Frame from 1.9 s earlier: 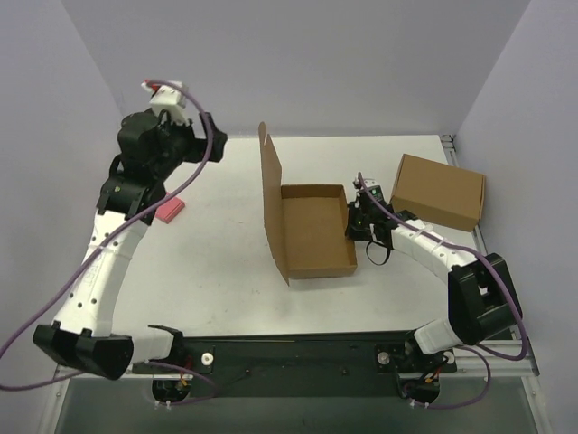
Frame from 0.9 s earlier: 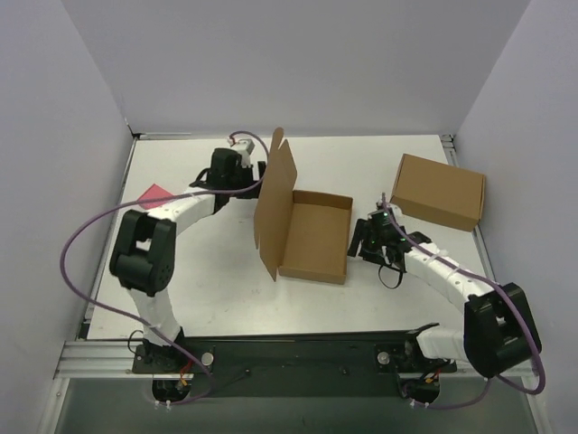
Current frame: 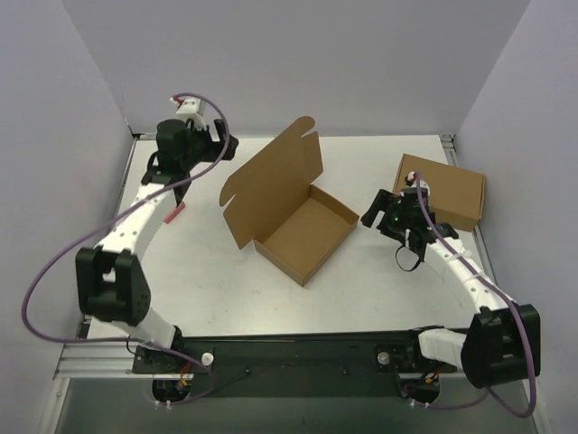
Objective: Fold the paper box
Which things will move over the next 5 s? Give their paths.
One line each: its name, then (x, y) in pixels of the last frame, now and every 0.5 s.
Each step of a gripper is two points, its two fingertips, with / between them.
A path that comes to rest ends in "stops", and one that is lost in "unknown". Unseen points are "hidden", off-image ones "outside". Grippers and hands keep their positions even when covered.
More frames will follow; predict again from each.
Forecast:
brown cardboard box with flapped lid: (289, 208) (286, 210) (289, 221) (294, 223) (294, 214) (294, 214) (294, 214) (295, 213) (300, 211) (310, 209) (315, 210)
robot's left gripper: (211, 139)/(236, 140) (180, 233)/(207, 225) (210, 266)/(236, 260) (215, 238)/(240, 234) (211, 200)/(234, 199) (217, 178)/(239, 183) (224, 177)/(242, 183) (231, 175)/(240, 179) (242, 176)/(242, 176) (259, 177)/(259, 177) (267, 179)/(267, 179)
robot's right gripper: (362, 219)/(387, 229) (356, 194)/(375, 203) (338, 227)/(358, 235) (345, 247)/(367, 255) (361, 209)/(383, 212) (359, 194)/(381, 193) (355, 183)/(373, 181) (353, 183)/(363, 182) (348, 186)/(354, 185) (357, 183)/(362, 182) (359, 184)/(364, 184)

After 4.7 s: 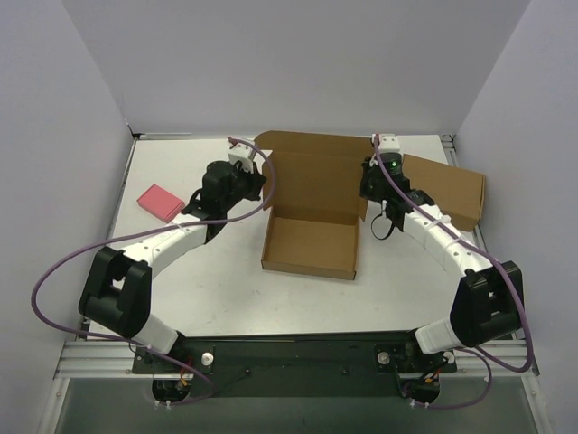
brown cardboard box with flapped lid: (315, 208) (314, 213) (313, 218) (313, 225) (317, 229) (318, 229) (318, 229) (318, 230) (316, 237) stops
robot's left gripper: (265, 177)/(265, 177) (269, 186)/(269, 186) (269, 201)/(269, 201) (269, 213)/(269, 213) (266, 245)/(266, 245) (258, 243)/(261, 245) (224, 228)/(249, 234) (267, 189)/(285, 195) (273, 237)/(285, 242) (265, 213)/(282, 219) (244, 236)/(264, 239)
robot's right gripper: (362, 182)/(366, 182) (361, 186)/(365, 186) (361, 194)/(365, 195) (361, 203)/(366, 204) (351, 242)/(371, 247) (358, 259)/(386, 263) (367, 232)/(400, 232) (339, 199)/(365, 200) (342, 241)/(364, 244) (345, 221)/(370, 226) (328, 266)/(355, 252)

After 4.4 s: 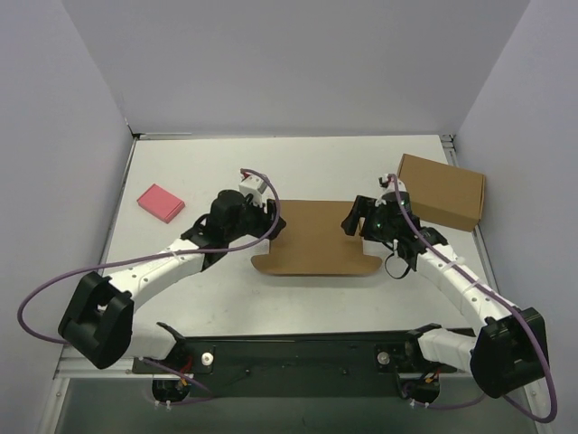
brown cardboard box with flapped lid: (316, 238) (316, 238) (316, 238) (315, 236) (314, 233) (324, 237) (314, 249) (307, 256) (310, 255) (311, 259) (313, 263)
robot's left gripper: (268, 216)/(285, 222) (247, 238)/(268, 242) (217, 215)/(238, 216) (213, 217)/(235, 220) (213, 219)/(236, 224) (214, 204)/(237, 214) (242, 205)/(256, 222) (246, 201)/(259, 215) (247, 185)/(261, 198) (259, 188)/(269, 201) (266, 202)/(268, 204)
robot's right gripper: (344, 224)/(367, 228) (333, 260)/(361, 250) (313, 286)/(331, 256) (312, 276)/(318, 250) (313, 258)/(314, 253) (325, 244)/(327, 239) (324, 233)/(326, 231) (318, 236)/(319, 234) (315, 237)/(317, 236) (313, 241)/(315, 239) (316, 242)/(318, 240)

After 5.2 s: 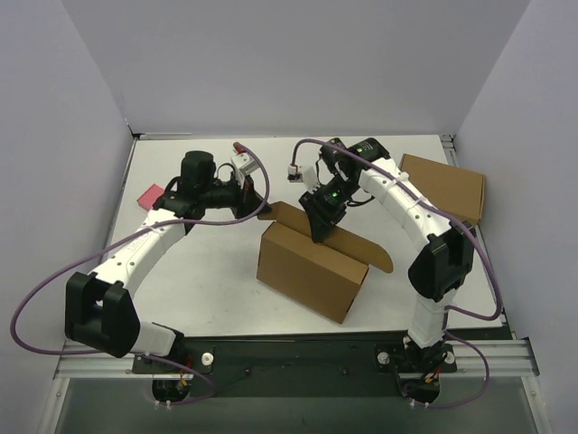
brown cardboard box with flapped lid: (316, 264) (313, 270) (309, 269) (304, 269) (302, 269) (303, 265) (313, 243) (318, 233) (321, 232) (324, 232) (326, 233)
robot's left gripper: (271, 208)/(271, 208) (264, 218)/(264, 218) (261, 215)/(261, 215) (260, 214)/(260, 214) (259, 214)/(259, 214) (259, 212)/(259, 212) (262, 209)/(262, 209) (266, 203)/(266, 203) (270, 205)/(270, 205) (272, 207)/(272, 207) (276, 206)/(276, 206)
robot's right gripper: (314, 240)/(318, 235) (341, 235)/(362, 222) (359, 252)/(383, 241) (362, 270)/(374, 265) (366, 274)/(381, 268) (366, 268)/(369, 267) (370, 233)/(375, 232) (371, 218)/(375, 217) (373, 216)/(377, 216) (374, 216)/(378, 217) (377, 224)/(382, 224)

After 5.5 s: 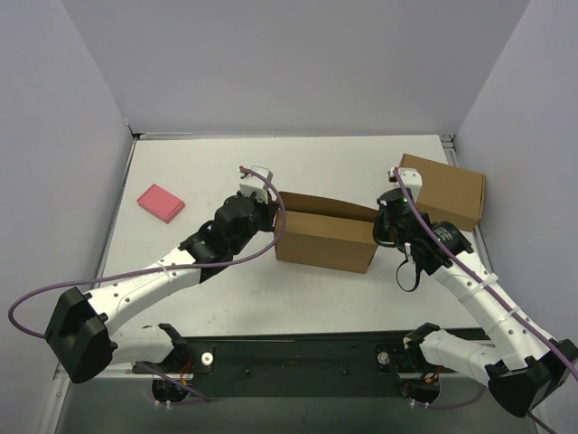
brown cardboard box with flapped lid: (327, 232) (327, 232) (327, 233) (327, 234) (327, 235) (327, 235) (327, 236) (327, 236) (327, 237) (326, 240) (323, 247)
robot's left gripper: (278, 204)/(278, 204) (278, 205)/(278, 205) (278, 208)/(278, 208) (278, 212)/(278, 212) (278, 213)/(278, 213) (278, 216)/(278, 216) (279, 218)/(279, 218) (278, 220)/(278, 220) (278, 220)/(278, 220) (269, 229)/(281, 231) (255, 234)/(278, 241)

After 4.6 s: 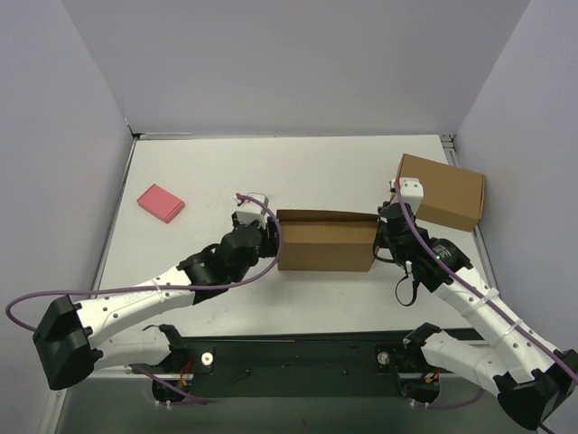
robot's left gripper: (263, 230)/(281, 233) (256, 236)/(278, 243) (252, 228)/(275, 235) (259, 220)/(273, 225) (266, 219)/(272, 222) (268, 217)/(268, 217) (271, 215)/(271, 215) (272, 215)/(272, 215) (272, 216)/(272, 216) (271, 225)/(271, 225) (271, 225)/(271, 225)

